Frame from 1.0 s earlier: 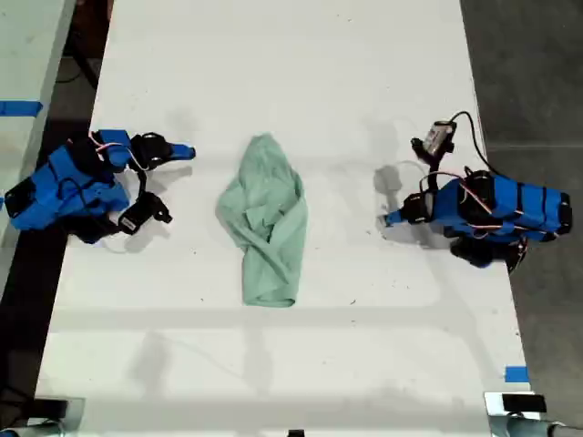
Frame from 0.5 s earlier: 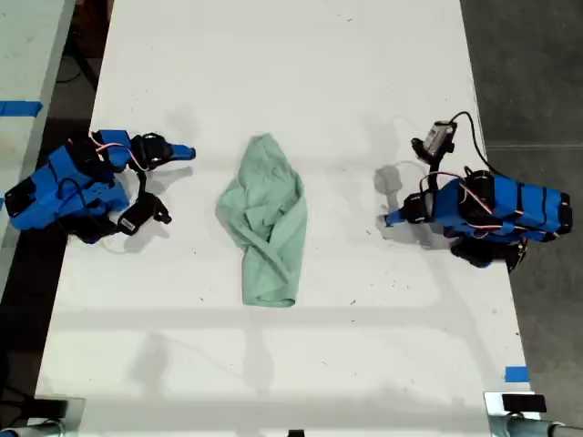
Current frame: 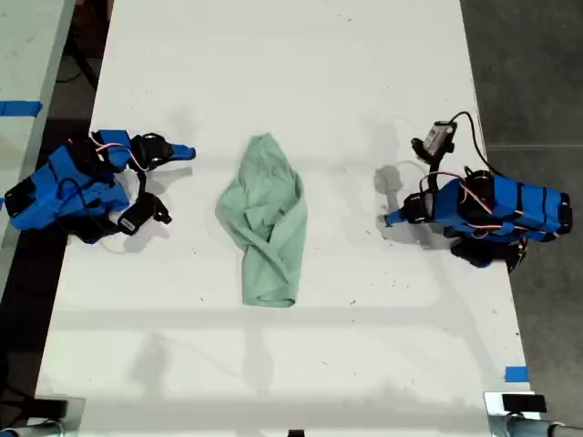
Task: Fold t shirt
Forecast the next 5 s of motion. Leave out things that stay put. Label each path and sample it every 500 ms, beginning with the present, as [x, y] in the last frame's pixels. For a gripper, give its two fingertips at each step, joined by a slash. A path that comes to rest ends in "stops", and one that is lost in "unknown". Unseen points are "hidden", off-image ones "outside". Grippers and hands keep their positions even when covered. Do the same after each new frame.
green t-shirt: [266, 220] [266, 220] [266, 220] [266, 220] [263, 220] [261, 245] [257, 234] [253, 218] stops
robot's left gripper: [194, 155]/[194, 155] [199, 164]/[199, 164] [233, 257]/[249, 258] [249, 293]/[267, 298] [258, 292]/[258, 292] [253, 322]/[254, 322] [243, 270]/[244, 271] [221, 136]/[234, 134] [197, 99]/[197, 99] [199, 152]/[199, 152] [195, 147]/[195, 147]
robot's right gripper: [392, 221]/[391, 221] [397, 221]/[396, 221] [337, 258]/[323, 264] [304, 284]/[287, 294] [293, 291]/[290, 292] [295, 323]/[293, 324] [264, 277]/[263, 278] [287, 154]/[276, 158] [357, 137]/[355, 138] [381, 211]/[380, 211] [383, 204]/[382, 205]

